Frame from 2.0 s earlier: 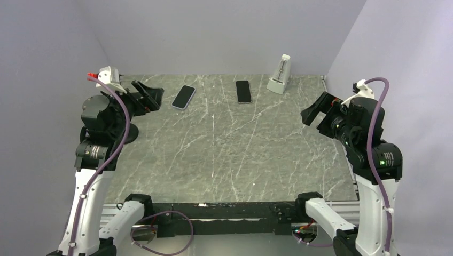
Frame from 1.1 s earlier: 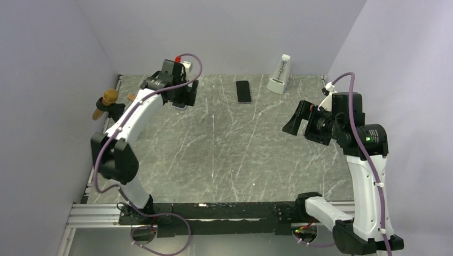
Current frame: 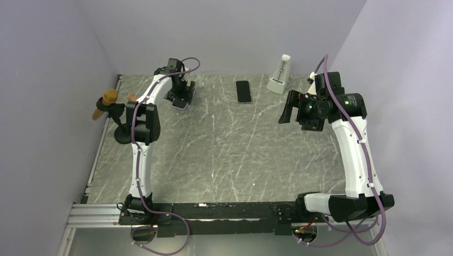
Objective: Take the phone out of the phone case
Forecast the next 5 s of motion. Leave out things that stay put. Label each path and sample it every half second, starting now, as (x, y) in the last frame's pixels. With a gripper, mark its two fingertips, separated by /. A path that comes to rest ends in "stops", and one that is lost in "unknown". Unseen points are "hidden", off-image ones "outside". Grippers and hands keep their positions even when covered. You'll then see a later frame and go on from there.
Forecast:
dark phone with blue edges: (183, 98) (183, 98) (183, 98) (183, 98) (183, 98) (187, 108) (195, 142) (195, 152) (195, 152) (196, 153) (204, 151)
lavender phone case: (183, 98) (183, 98) (183, 98) (183, 98) (183, 98) (187, 108) (195, 142) (195, 152) (195, 152) (196, 153) (204, 151)
robot's left gripper: (174, 101)/(190, 104) (173, 102)/(190, 104) (173, 101)/(190, 104) (169, 100)/(186, 105) (171, 103)/(188, 106) (177, 109)/(189, 112) (182, 151)/(199, 154) (189, 139)/(208, 143) (190, 146)/(207, 152) (193, 149)/(205, 153) (204, 141)/(218, 139)
robot's right gripper: (280, 121)/(301, 128) (279, 121)/(301, 128) (279, 121)/(300, 127) (278, 119)/(299, 126) (277, 118)/(298, 126) (276, 121)/(296, 130) (271, 141)/(290, 149) (268, 140)/(286, 147) (268, 140)/(286, 147) (273, 145)/(293, 153) (255, 150)/(270, 157)

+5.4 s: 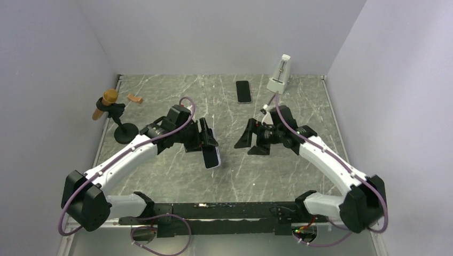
dark phone with blue edges: (210, 149) (208, 152) (207, 155) (222, 136) (232, 109) (231, 108) (232, 107) (230, 110) (229, 111) (229, 110) (228, 103)
lavender phone case: (210, 149) (209, 152) (207, 155) (223, 136) (232, 109) (231, 108) (232, 107) (230, 110) (229, 111) (229, 110) (228, 103)
robot's left gripper: (204, 148)/(217, 144) (197, 147)/(210, 148) (194, 155)/(206, 157) (193, 141)/(209, 142) (208, 131)/(212, 125) (211, 121)/(212, 116) (215, 119)/(215, 117) (221, 122)/(221, 120) (217, 126)/(216, 122) (217, 123)/(217, 121) (218, 117)/(218, 117)
robot's right gripper: (235, 146)/(248, 152) (206, 136)/(219, 141) (200, 149)/(202, 150) (227, 127)/(228, 128) (241, 97)/(241, 98) (237, 101)/(237, 102) (238, 100)/(237, 101) (233, 103)/(233, 104) stops

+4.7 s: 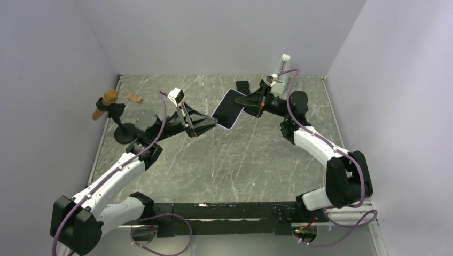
dark phone with blue edges: (229, 109) (228, 98) (221, 91) (216, 93) (212, 99) (216, 103) (219, 107) (225, 116) (224, 117) (219, 119) (217, 120)
lavender phone case: (229, 109) (228, 98) (221, 91) (216, 93) (212, 100) (216, 104) (219, 108) (225, 116) (224, 118) (219, 120) (217, 122)
robot's left gripper: (217, 121)/(217, 119) (220, 110)/(219, 109) (210, 102)/(210, 102) (208, 110)/(207, 109) (208, 120)/(208, 120) (194, 125)/(195, 125) (191, 137)/(200, 131) (198, 129)/(199, 124) (214, 134)/(215, 125) (216, 133)/(216, 124) (220, 129)/(220, 128)
robot's right gripper: (234, 102)/(234, 104) (233, 95)/(232, 97) (224, 81)/(223, 83) (216, 82)/(215, 84) (209, 87)/(208, 89) (200, 95)/(199, 98) (215, 94)/(214, 97) (222, 104)/(222, 106) (219, 105)/(219, 107) (214, 108)/(214, 110) (211, 109)/(211, 110)

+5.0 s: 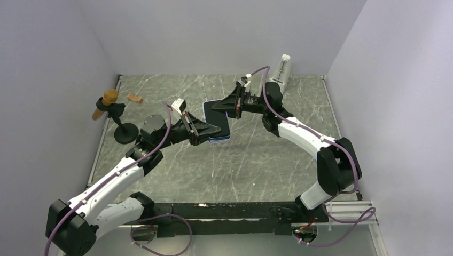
dark phone with blue edges: (217, 120) (216, 114) (215, 114) (213, 113) (212, 113) (211, 112) (211, 114) (213, 118) (213, 122) (202, 124) (195, 115)
lavender phone case: (217, 122) (216, 115) (215, 115) (213, 115) (212, 114) (211, 113) (211, 110) (212, 104) (215, 106) (242, 138) (292, 124)
robot's left gripper: (220, 129)/(220, 128) (220, 123)/(220, 122) (219, 122)/(218, 121) (217, 122)/(217, 121) (216, 121)/(216, 120) (215, 120)/(215, 119) (216, 121)/(216, 120) (216, 119)/(216, 118) (216, 132)/(216, 132) (203, 132)/(203, 131) (198, 128)/(198, 128)
robot's right gripper: (211, 108)/(211, 110) (222, 116)/(220, 126) (229, 123)/(228, 128) (228, 122)/(228, 127) (228, 124)/(229, 128) (224, 124)/(225, 127) (217, 127)/(218, 131) (213, 123)/(213, 124) (215, 108)/(215, 109) (236, 150)/(237, 151) (292, 133)/(292, 135)

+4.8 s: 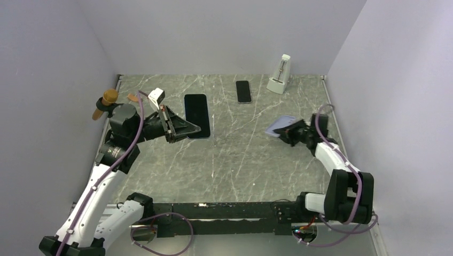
dark phone with blue edges: (197, 116) (193, 112) (191, 121) (191, 130) (187, 135) (178, 131) (174, 127) stops
lavender phone case: (281, 127) (313, 119) (310, 122) (307, 125) hidden hidden (307, 125) stops
robot's left gripper: (200, 129)/(200, 128) (196, 126)/(196, 125) (195, 126)/(195, 125) (195, 140)/(195, 140) (193, 143)/(193, 142) (182, 129)/(181, 127) (185, 134)/(183, 117) (185, 140)/(191, 122) (189, 132)/(205, 125) (183, 134)/(200, 137) (181, 135)/(199, 140)
robot's right gripper: (274, 131)/(275, 133) (306, 121)/(306, 122) (286, 122)/(289, 138) (263, 139)/(274, 151) (258, 149)/(271, 157) (261, 152)/(275, 158) (261, 148)/(275, 154) (258, 144)/(273, 150) (254, 116)/(271, 122) (243, 97)/(261, 99) (241, 102)/(258, 101)

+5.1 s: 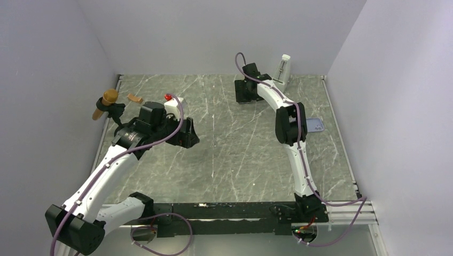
black phone with pink edges: (243, 91) (243, 91) (244, 93) (248, 104) (253, 123) (252, 123) (251, 129) (245, 142) (231, 147) (218, 153) (217, 155)
robot's left gripper: (181, 134)/(199, 140) (181, 134)/(199, 140) (181, 134)/(198, 140) (182, 137)/(199, 143) (181, 138)/(198, 143) (179, 141)/(196, 145) (175, 143)/(193, 144) (189, 153)/(199, 140) (201, 149)/(210, 138) (206, 146)/(212, 139) (213, 145)/(214, 144)
robot's right gripper: (240, 102)/(257, 101) (238, 100)/(255, 99) (239, 100)/(252, 99) (243, 118)/(257, 116) (244, 128)/(262, 127) (245, 126)/(259, 125) (243, 127)/(258, 126) (240, 144)/(253, 147) (224, 151)/(236, 152) (211, 156)/(222, 155) (210, 158)/(222, 156)

